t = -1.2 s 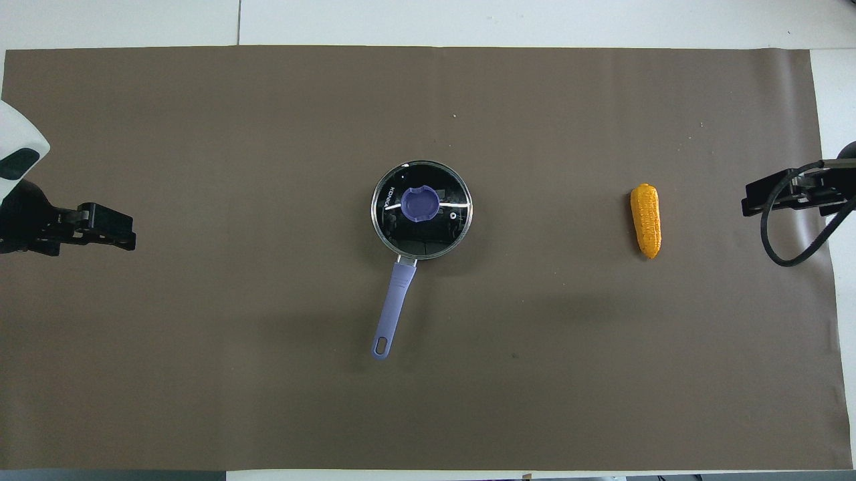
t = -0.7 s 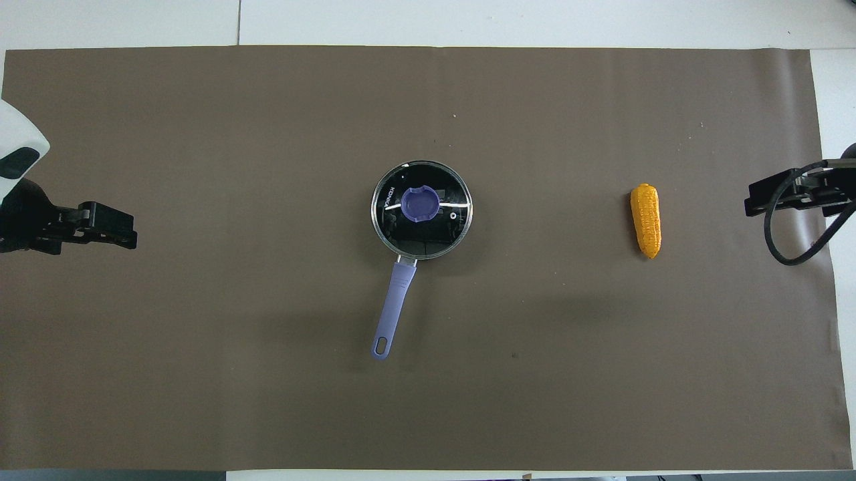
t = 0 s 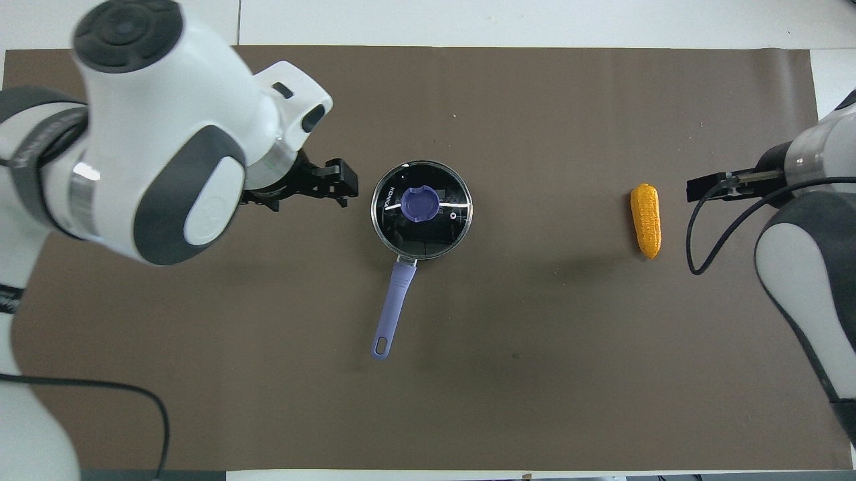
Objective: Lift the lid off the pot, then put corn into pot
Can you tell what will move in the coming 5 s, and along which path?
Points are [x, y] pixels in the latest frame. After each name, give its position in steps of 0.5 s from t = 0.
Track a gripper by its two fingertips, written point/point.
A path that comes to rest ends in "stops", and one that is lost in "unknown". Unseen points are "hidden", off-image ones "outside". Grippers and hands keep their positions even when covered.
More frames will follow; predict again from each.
glass lid with purple knob: [421, 210] [421, 210] [421, 210] [421, 210] [421, 210] [421, 210] [421, 210] [421, 210] [421, 210] [418, 209] [378, 199]
yellow corn cob: [646, 220] [646, 220] [646, 220] [645, 220] [642, 220] [633, 215] [623, 208] [623, 209] [622, 210] [621, 210] [600, 202]
robot's left gripper: [347, 197]/[285, 201] [433, 197]/[377, 200] [448, 197]/[393, 200] [446, 195]/[393, 199] [445, 198]/[393, 203] [445, 198]/[394, 204] [442, 200]/[398, 204] [440, 200]/[399, 204] [438, 200]/[401, 204] [437, 199]/[400, 203] [407, 185]/[367, 192]
robot's right gripper: [750, 191]/[688, 196] [691, 213]/[640, 213] [668, 222]/[620, 222] [663, 225]/[622, 224] [650, 226]/[629, 225] [638, 218]/[617, 220] [634, 215]/[613, 216] [634, 215]/[613, 216] [634, 219]/[613, 221] [633, 219]/[611, 220] [625, 214]/[603, 215]

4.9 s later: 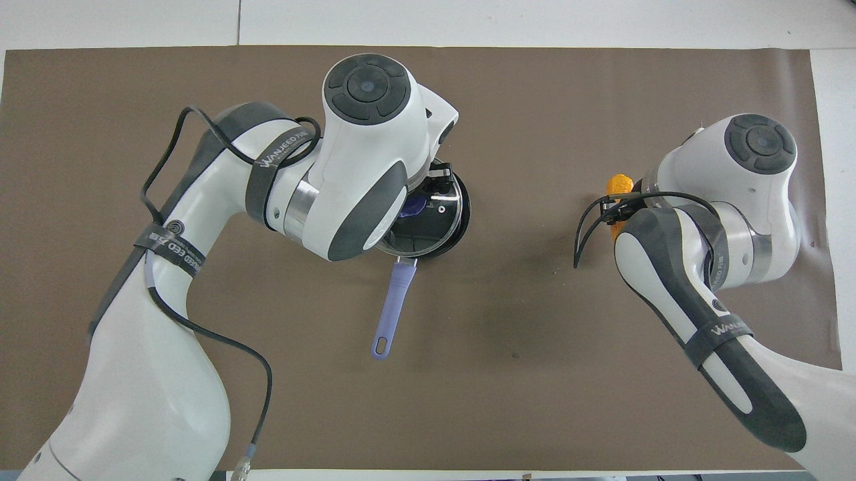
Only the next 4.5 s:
glass lid with purple knob: [415, 208] [274, 178] [135, 192] [142, 213] [149, 233] stops
yellow corn cob: [619, 210] [542, 186] [416, 211] [422, 215] [427, 218] [426, 219] [429, 219] [436, 220] stops
robot's left gripper: [426, 193]/[387, 198] [287, 162]/[245, 168] [139, 185]/[102, 187] [145, 214]/[110, 216] [154, 225]/[120, 227] [158, 230]/[125, 232] [154, 209]/[105, 212] [133, 191]/[69, 193] [123, 239]/[53, 243] [113, 226]/[41, 231]
robot's right gripper: [632, 218]/[610, 219] [555, 191]/[532, 191] [431, 207]/[408, 208] [431, 221]/[410, 221] [446, 215]/[414, 215] [496, 181]/[438, 180] [748, 154]/[667, 164] [818, 200]/[739, 209] [841, 211]/[763, 221] [843, 211]/[765, 220]

